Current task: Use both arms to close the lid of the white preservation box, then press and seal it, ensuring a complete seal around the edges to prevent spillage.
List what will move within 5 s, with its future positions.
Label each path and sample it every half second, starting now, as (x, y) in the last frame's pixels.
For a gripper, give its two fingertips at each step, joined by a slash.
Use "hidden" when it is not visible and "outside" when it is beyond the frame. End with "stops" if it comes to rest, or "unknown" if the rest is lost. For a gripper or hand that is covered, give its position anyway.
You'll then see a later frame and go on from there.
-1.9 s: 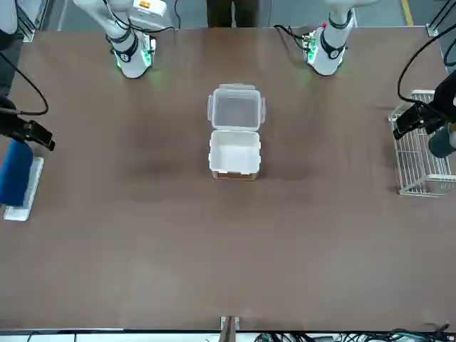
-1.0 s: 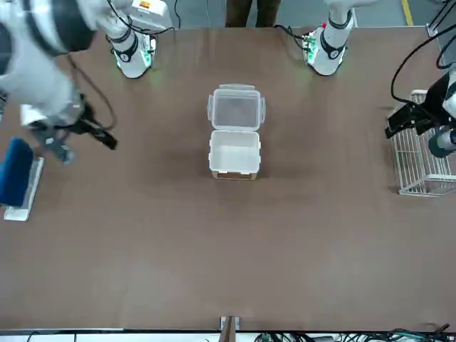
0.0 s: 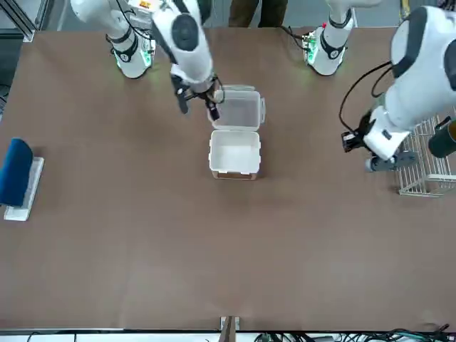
translucent white box lid: (237, 108) (237, 108) (237, 108) (237, 108) (237, 108) (237, 108) (237, 108) (237, 108) (237, 107) (236, 113) (235, 120)
left gripper: (214, 120)/(218, 118) (232, 100)/(236, 99) (234, 100)/(237, 99) (235, 99)/(239, 99) (235, 98)/(238, 98) (235, 97)/(238, 97) (234, 95)/(238, 95) (234, 94)/(238, 94) (233, 94)/(237, 93) (229, 107)/(234, 107) (225, 125)/(229, 124)
right gripper: (344, 149)/(346, 152) (328, 156)/(329, 159) (330, 159)/(331, 162) (331, 162)/(333, 165) (332, 163)/(333, 166) (332, 164)/(333, 167) (332, 165)/(333, 168) (332, 165)/(334, 168) (333, 166)/(334, 169) stops

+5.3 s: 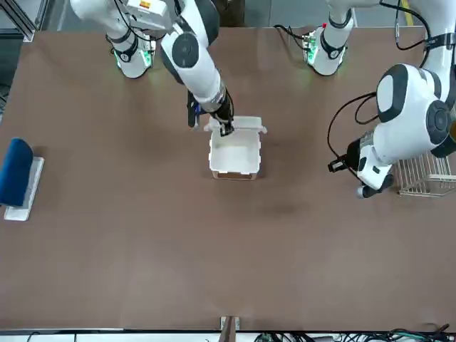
translucent white box lid: (235, 124) (235, 135) (235, 146) (235, 149) stops
left gripper: (222, 135)/(227, 135) (225, 147)/(229, 146) (227, 159)/(232, 158) (229, 163)/(233, 162) (229, 165)/(234, 164) stops
right gripper: (329, 169)/(331, 172) (314, 165)/(316, 168) (299, 160)/(301, 164) (287, 157)/(289, 160) (276, 153)/(279, 157) (267, 151)/(270, 154) (265, 152)/(267, 155) (263, 153)/(265, 156) (261, 155)/(264, 158) stops

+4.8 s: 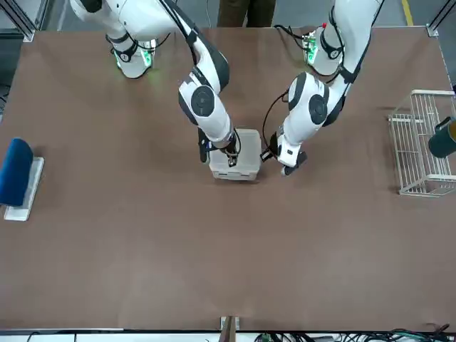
left gripper: (230, 167)/(234, 165) (230, 167)/(234, 165) (230, 167)/(234, 165) (230, 167)/(234, 165) (230, 167)/(234, 165) (230, 167)/(234, 165) (230, 167)/(234, 165) (230, 167)/(234, 165) (230, 167)/(234, 165) (230, 167)/(234, 165) (229, 155)/(234, 154)

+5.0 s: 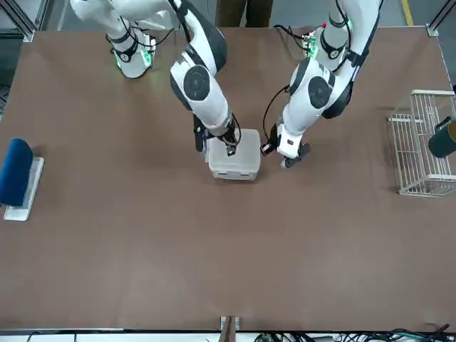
left gripper: (229, 155)/(234, 154) (197, 172)/(200, 170) (198, 151)/(198, 148) (201, 150)/(201, 147) (205, 149)/(205, 146) (209, 148)/(209, 146) (209, 148)/(209, 145) (209, 148)/(209, 145) (210, 148)/(210, 146) (209, 148)/(209, 145) (194, 169)/(196, 165)
right gripper: (262, 152)/(264, 156) (245, 145)/(248, 148) (219, 143)/(222, 145) (212, 149)/(215, 152) (211, 149)/(214, 152) (211, 150)/(214, 152) (211, 150)/(214, 152) (211, 150)/(214, 152) (211, 150)/(214, 152) (212, 151)/(214, 154) (224, 157)/(227, 160)

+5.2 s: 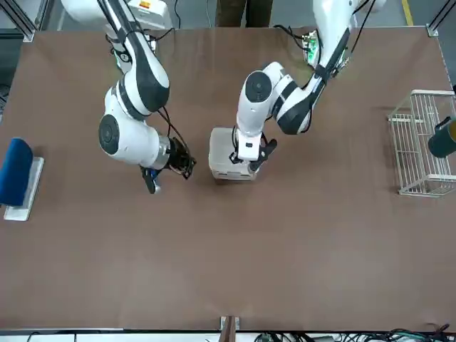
left gripper: (187, 179)/(190, 175) (211, 198)/(213, 195) (229, 191)/(230, 188) (236, 185)/(236, 182) (237, 184)/(237, 181) (237, 184)/(238, 181) (238, 184)/(239, 181) (240, 183)/(241, 180) (241, 182)/(242, 179) (241, 181)/(242, 178) (237, 184)/(238, 181)
right gripper: (231, 160)/(234, 163) (239, 157)/(242, 160) (243, 156)/(246, 159) (243, 156)/(246, 159) (243, 156)/(246, 159) (243, 156)/(246, 159) (243, 156)/(246, 159) (243, 156)/(246, 159) (243, 156)/(246, 159) (243, 156)/(246, 159) (246, 158)/(249, 162)

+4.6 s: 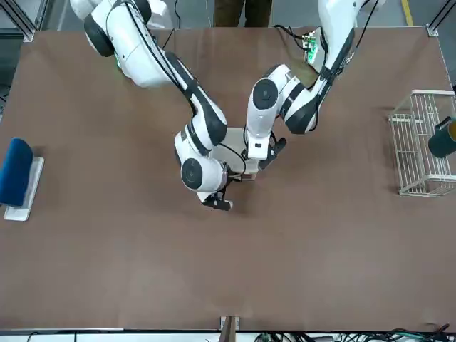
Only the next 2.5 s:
left gripper: (241, 181)/(242, 178) (236, 185)/(237, 182) (205, 202)/(207, 198) (154, 184)/(156, 180) (103, 165)/(106, 161) (63, 150)/(66, 147)
right gripper: (243, 156)/(246, 159) (247, 159)/(249, 162) (264, 160)/(268, 164) (299, 150)/(303, 154) (335, 140)/(338, 144) (364, 132)/(366, 135)

